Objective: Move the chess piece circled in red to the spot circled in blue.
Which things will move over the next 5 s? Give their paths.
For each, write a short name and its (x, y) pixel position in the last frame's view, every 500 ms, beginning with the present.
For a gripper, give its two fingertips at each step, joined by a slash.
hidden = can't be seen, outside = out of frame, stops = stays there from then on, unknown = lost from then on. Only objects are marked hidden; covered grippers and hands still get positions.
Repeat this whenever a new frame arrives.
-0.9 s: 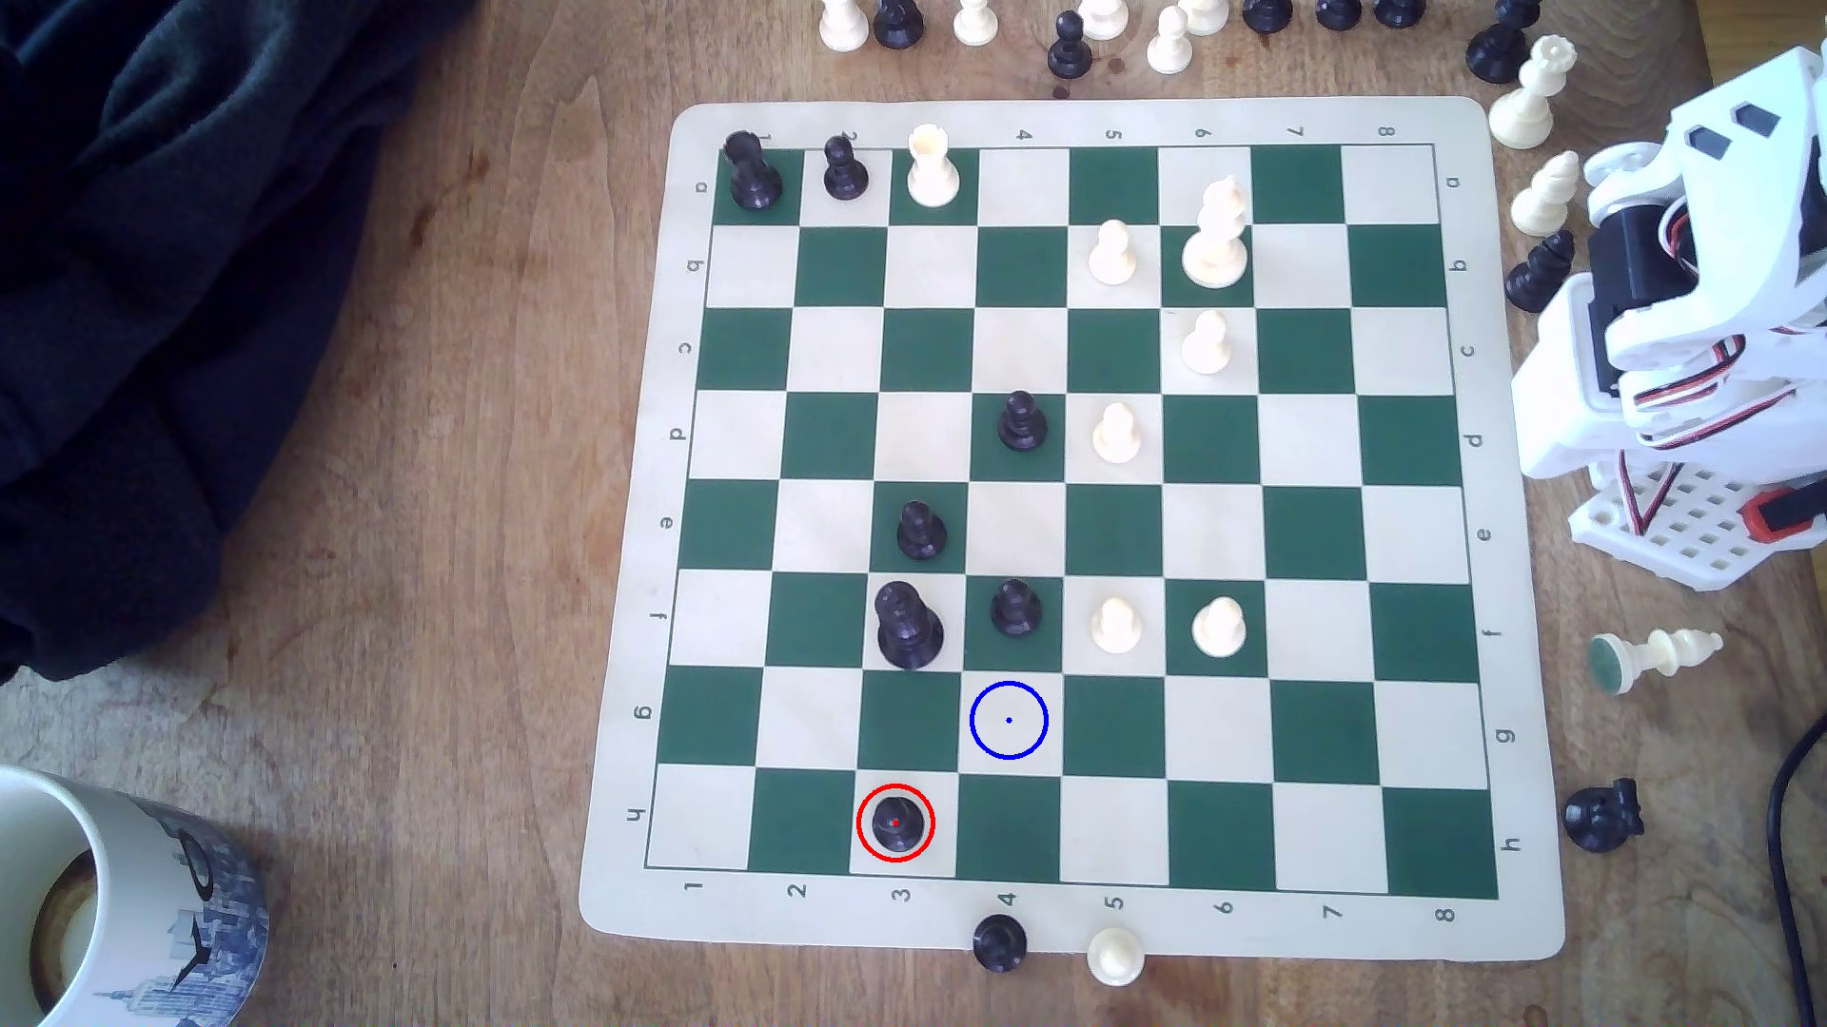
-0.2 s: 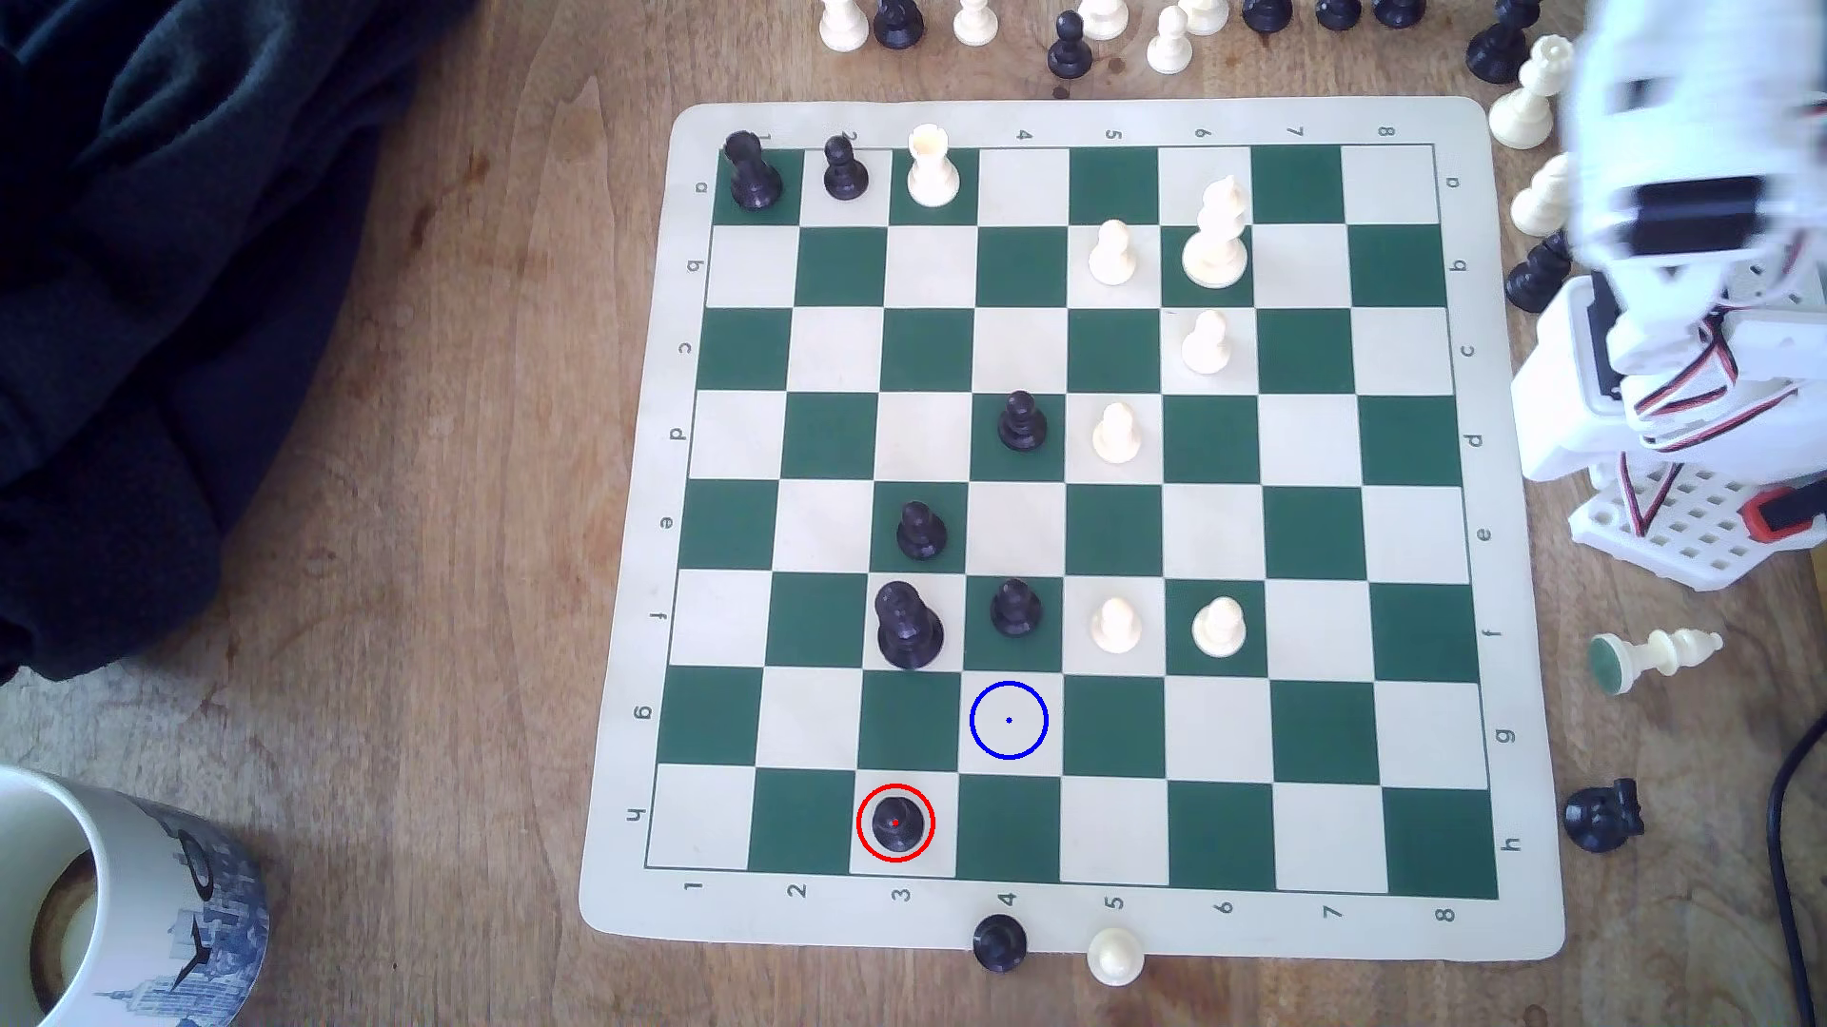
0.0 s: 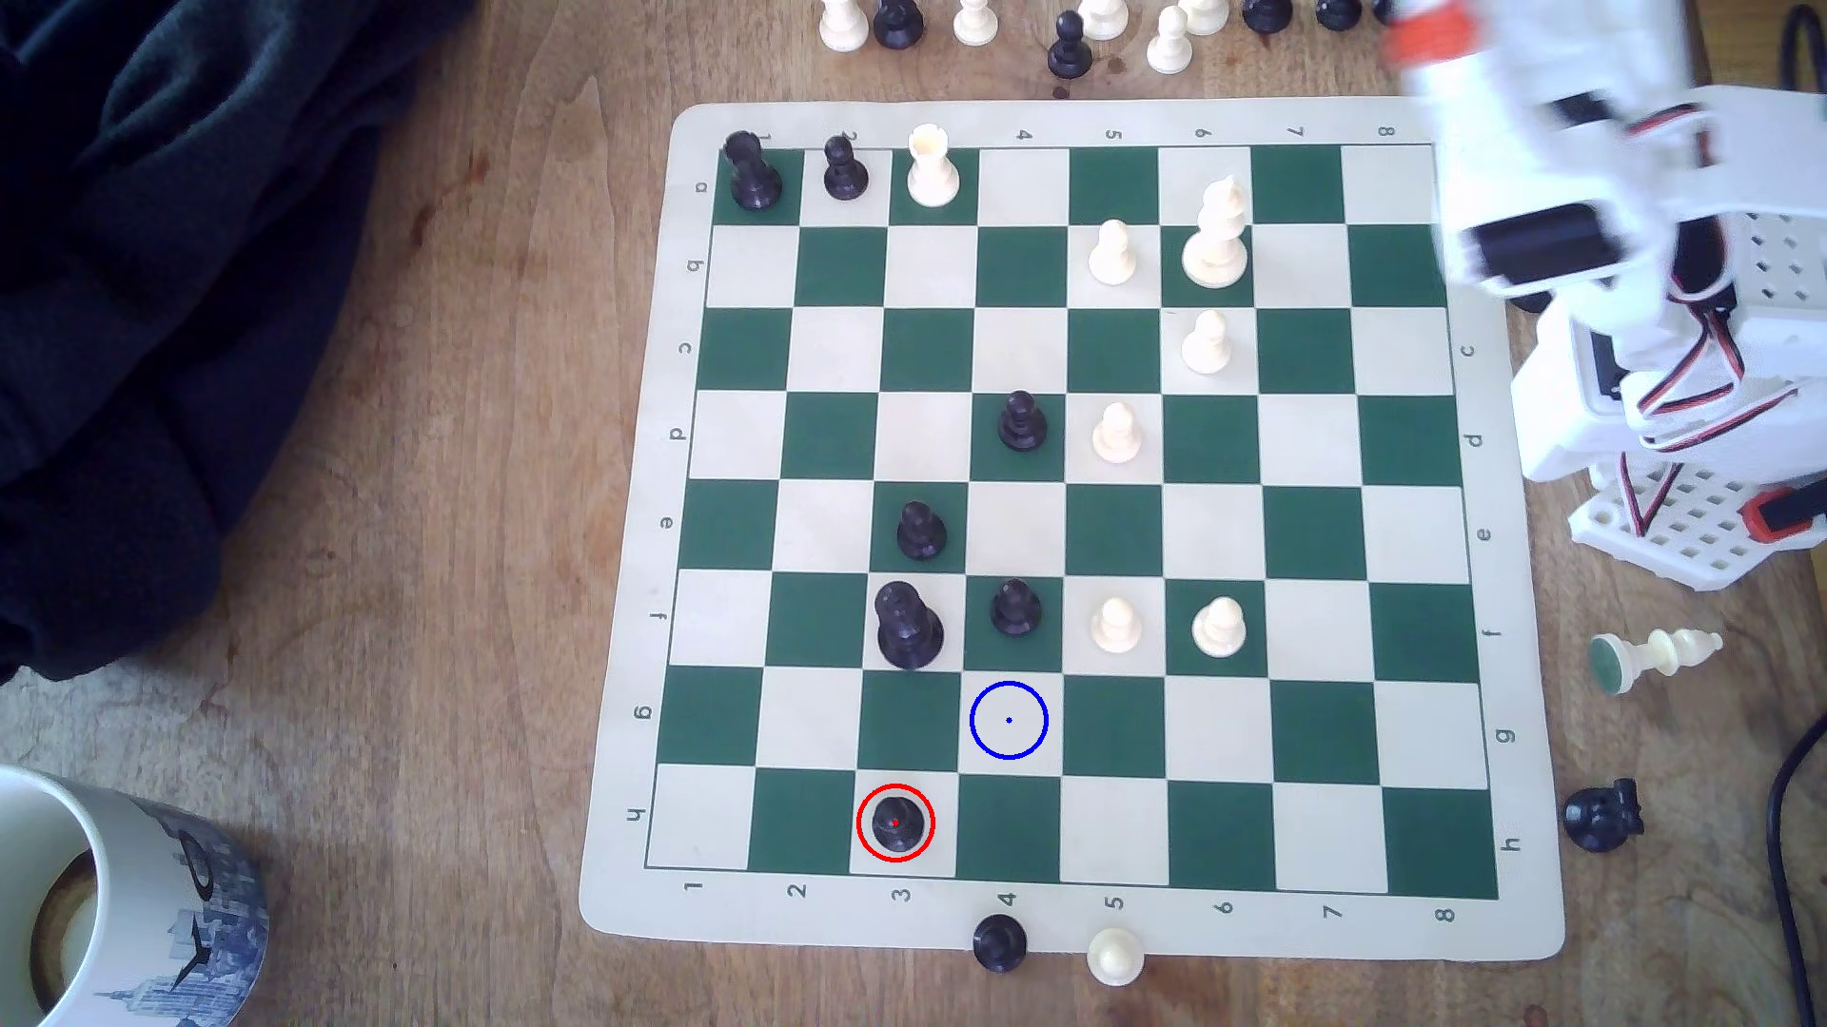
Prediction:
gripper: outside (1068, 201)/(1068, 202) (974, 389)/(991, 394) (1033, 613)/(1079, 593) (971, 788)/(1011, 765) (936, 769)/(978, 751) (921, 807)/(962, 788) (891, 812)/(928, 796) (880, 830)/(916, 814) (897, 858)/(933, 841) (871, 850)/(906, 835)

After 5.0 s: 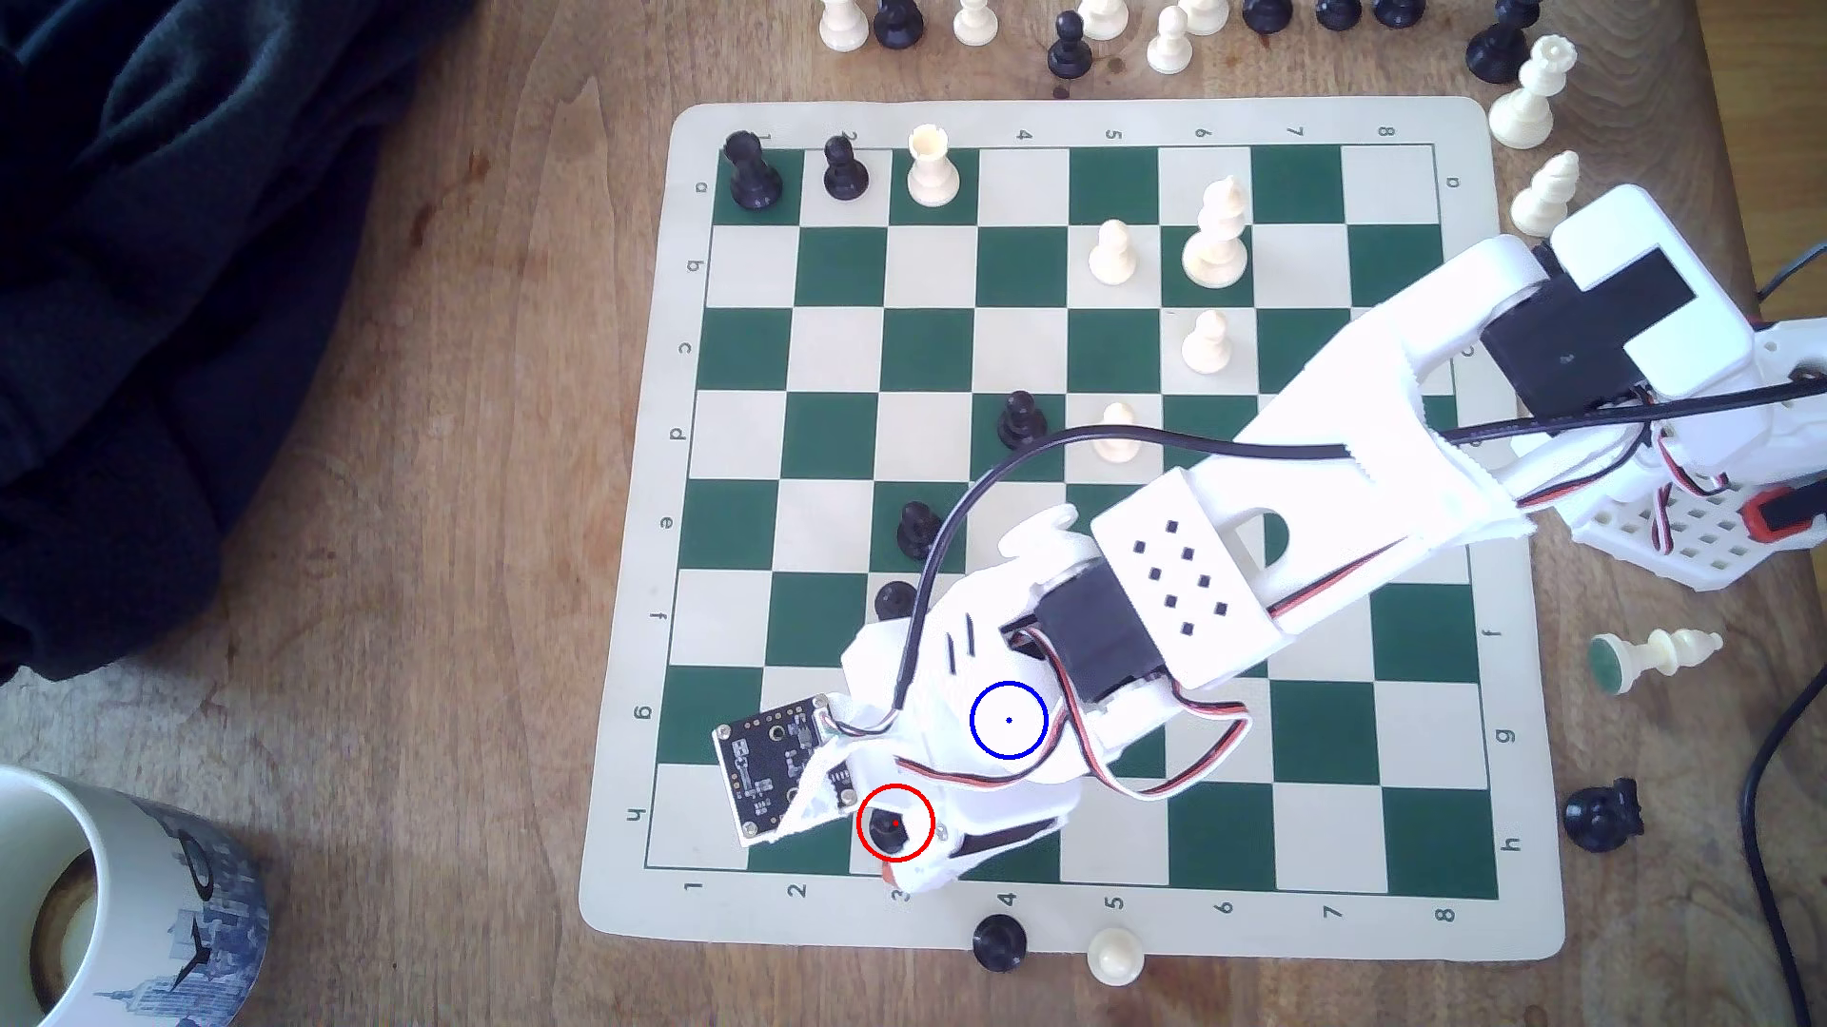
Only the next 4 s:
black pawn: (888, 827) (888, 805) (888, 782) (959, 717) (997, 705) (1012, 714) stops
gripper: (871, 850)/(906, 835) (867, 843)/(882, 837) (875, 813)/(890, 807) (938, 744)/(954, 739) (979, 739)/(994, 735) (971, 753)/(986, 749) (990, 756)/(1004, 752) (987, 752)/(1002, 747) (993, 746)/(1036, 733)

